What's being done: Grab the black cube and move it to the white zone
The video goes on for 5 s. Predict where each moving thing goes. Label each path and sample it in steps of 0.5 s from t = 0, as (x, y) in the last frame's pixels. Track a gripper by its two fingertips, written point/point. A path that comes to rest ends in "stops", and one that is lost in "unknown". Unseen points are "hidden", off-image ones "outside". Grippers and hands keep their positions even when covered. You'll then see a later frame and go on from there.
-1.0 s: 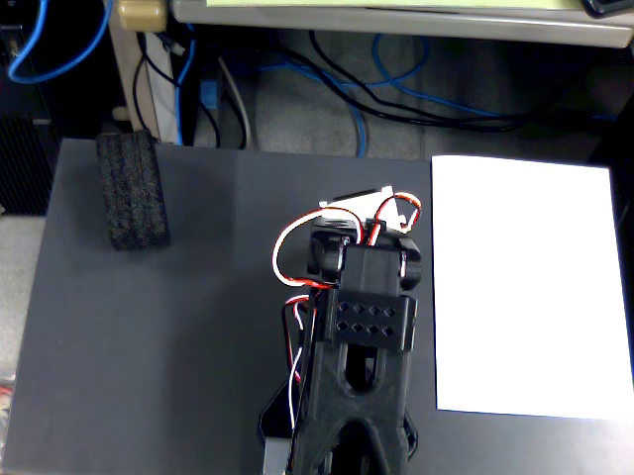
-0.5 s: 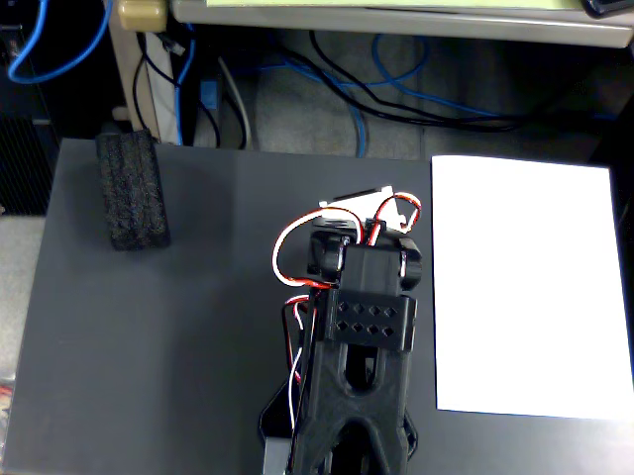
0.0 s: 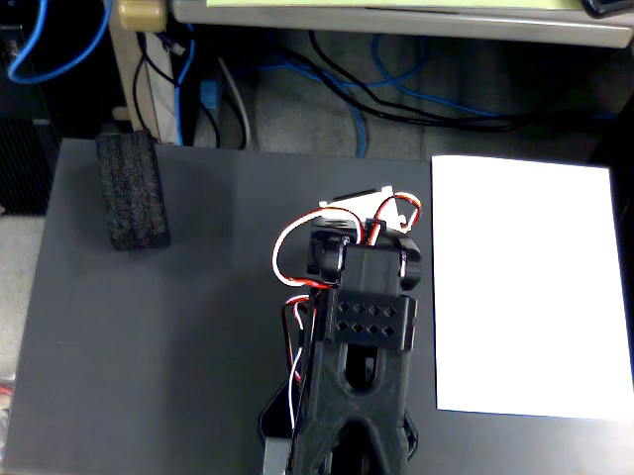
black foam block: (134, 190) (134, 190) (134, 190) (134, 190) (134, 190) (134, 190) (134, 190) (141, 166) (217, 119) (398, 94) (542, 133)
white robot gripper: (349, 243)/(358, 241) (303, 158)/(315, 154) (233, 122)/(253, 111) (124, 159)/(164, 135) (95, 173)/(154, 150) (85, 181)/(164, 162) (76, 189)/(174, 175) (102, 176)/(171, 159) (193, 126)/(238, 126) (368, 80)/(398, 119) (498, 110)/(517, 166)

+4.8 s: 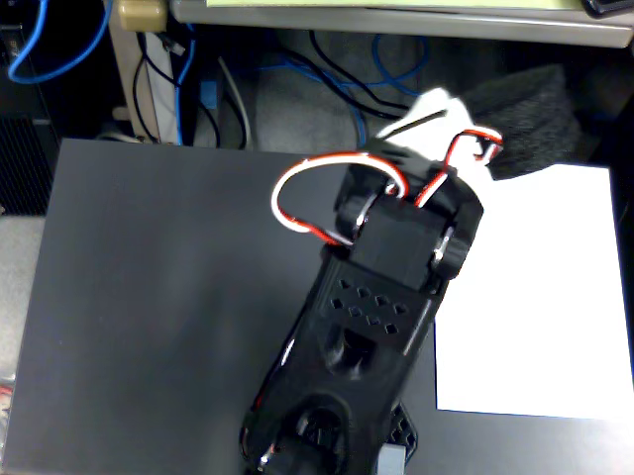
black foam block: (505, 129) (597, 140) (582, 190) (564, 220) (552, 226) (552, 243) (553, 253) stops
white robot gripper: (461, 106)/(481, 163) (555, 117)/(570, 169) (561, 164)/(573, 223) (560, 190)/(578, 257) (558, 184)/(583, 261) (572, 175)/(585, 264) (555, 115)/(576, 192) (439, 56)/(462, 79) (352, 33)/(363, 41) (351, 53)/(355, 64) (352, 200)/(360, 201)

